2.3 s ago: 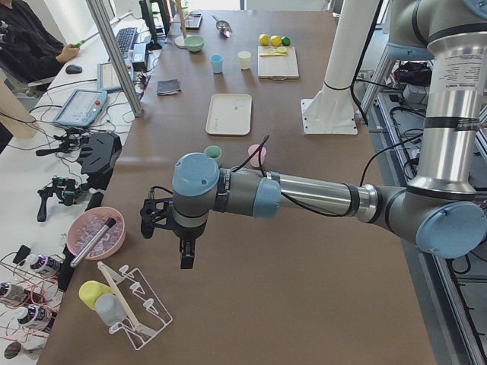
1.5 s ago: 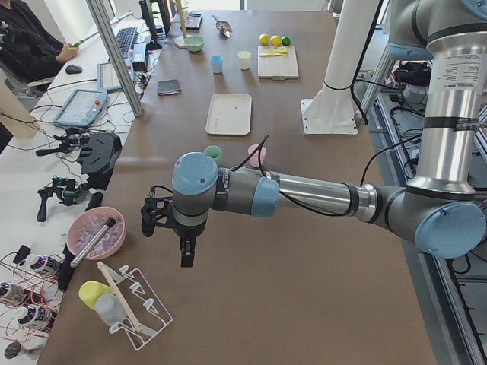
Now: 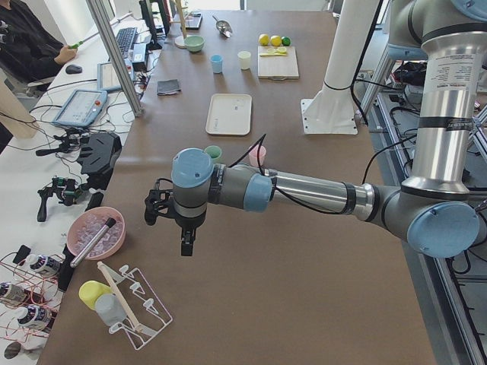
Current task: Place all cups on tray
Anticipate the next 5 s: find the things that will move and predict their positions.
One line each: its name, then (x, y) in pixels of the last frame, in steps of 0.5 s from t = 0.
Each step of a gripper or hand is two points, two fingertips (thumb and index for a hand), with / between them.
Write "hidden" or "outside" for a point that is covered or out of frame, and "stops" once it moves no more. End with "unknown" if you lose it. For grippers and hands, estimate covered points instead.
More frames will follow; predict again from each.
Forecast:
pink cup: (257, 156) hidden hidden hidden (257, 156) (257, 156) (257, 156) (256, 154) (254, 151) (245, 126) (239, 111)
person's hand: (72, 47)/(77, 50) (68, 45)/(73, 48) (64, 43)/(70, 46) (60, 40)/(66, 44) (60, 42)/(66, 47) stops
robot's left gripper: (187, 251)/(191, 222) (180, 237)/(189, 210) (179, 214)/(187, 191) (204, 179)/(208, 160) (233, 162)/(235, 145) (245, 161)/(247, 145) (252, 165)/(254, 150) (257, 164)/(258, 154) (256, 157)/(256, 157) (244, 132)/(244, 131) (237, 109)/(237, 109)
robot's right gripper: outside outside outside outside (240, 1)/outside (239, 1)/outside (235, 1)/outside (230, 7)/(232, 3) (227, 17)/(229, 12) (227, 31)/(230, 25) (235, 45)/(237, 39)

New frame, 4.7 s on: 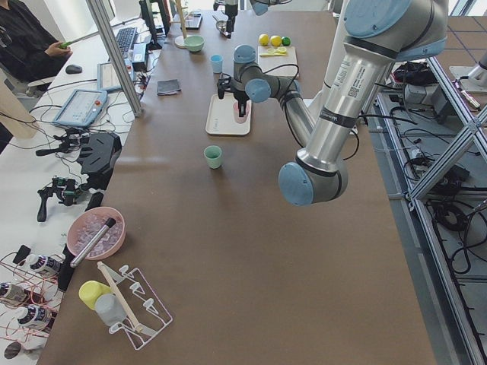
pink cup: (240, 113) (238, 109) (235, 105) (234, 103) (238, 108) (242, 116) (240, 120) stops
robot's left gripper: (241, 116)/(241, 116) (234, 106)/(234, 106) (233, 105)/(233, 105) (235, 107)/(235, 107) (238, 113)/(238, 113) (242, 120)/(242, 119) (240, 121)/(240, 119) (227, 119)/(228, 107) (202, 125)/(206, 112) (192, 143)/(198, 130) (194, 158)/(201, 144)
robot's right gripper: (230, 39)/(232, 32) (242, 51)/(243, 44) (248, 59)/(250, 52) (247, 59)/(248, 56) (242, 51)/(242, 51) (234, 45)/(234, 45) (233, 51)/(233, 51) (237, 64)/(237, 64) (239, 83)/(239, 83) (238, 90)/(238, 90) (238, 89)/(239, 87)

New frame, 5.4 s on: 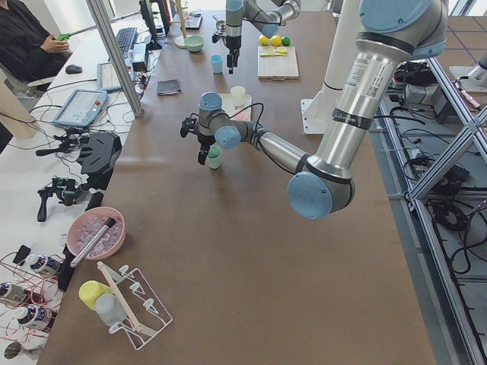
green cup: (213, 157) (209, 151) (205, 146) (203, 137) (202, 125) (204, 116) (209, 113) (211, 115) (212, 117) stops
blue cup: (217, 64) (217, 64) (217, 64) (217, 64) (217, 64) (217, 64) hidden (211, 56) (212, 61) (214, 69) (216, 77)
robot's left gripper: (201, 164)/(207, 150) (209, 166)/(212, 155) (207, 160)/(207, 159) (199, 135)/(199, 135) (199, 125)/(199, 125) (201, 121)/(201, 121) (207, 117)/(207, 117) (212, 118)/(212, 117) (209, 121)/(209, 121) (213, 123)/(214, 122) (209, 121)/(211, 114)
robot's right gripper: (232, 76)/(235, 70) (221, 56)/(225, 50) (214, 40)/(218, 33) (216, 45)/(218, 37) (216, 57)/(217, 49) (219, 63)/(220, 56) (217, 63)/(217, 62) (213, 55)/(213, 54) (212, 60)/(213, 59) (215, 67)/(215, 67) (217, 76)/(217, 76)

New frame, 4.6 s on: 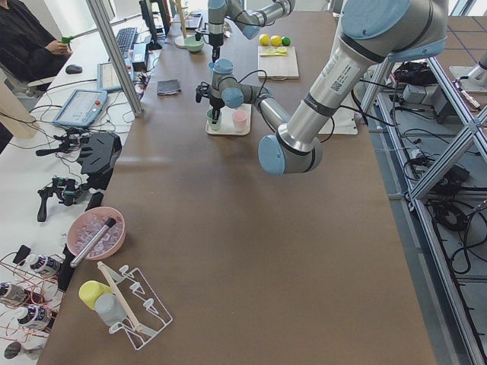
blue cup: (215, 71) (216, 79) (218, 88) (220, 96) hidden (220, 96) stops
robot's left gripper: (214, 123)/(214, 122) (205, 121)/(207, 111) (192, 119)/(197, 105) (189, 121)/(194, 106) (183, 126)/(189, 110) (181, 143)/(189, 128) (179, 171)/(186, 154) (184, 214)/(194, 194) (193, 236)/(200, 212) (192, 243)/(198, 218) (192, 245)/(198, 219)
robot's right gripper: (216, 69)/(216, 68) (217, 79)/(217, 79) (220, 90)/(220, 90) (220, 92)/(221, 89) (211, 75)/(215, 68) (210, 50)/(213, 43) (214, 33)/(217, 26) (221, 16)/(222, 9) (231, 10)/(233, 3) (237, 10)/(239, 4) (241, 8)/(244, 1)

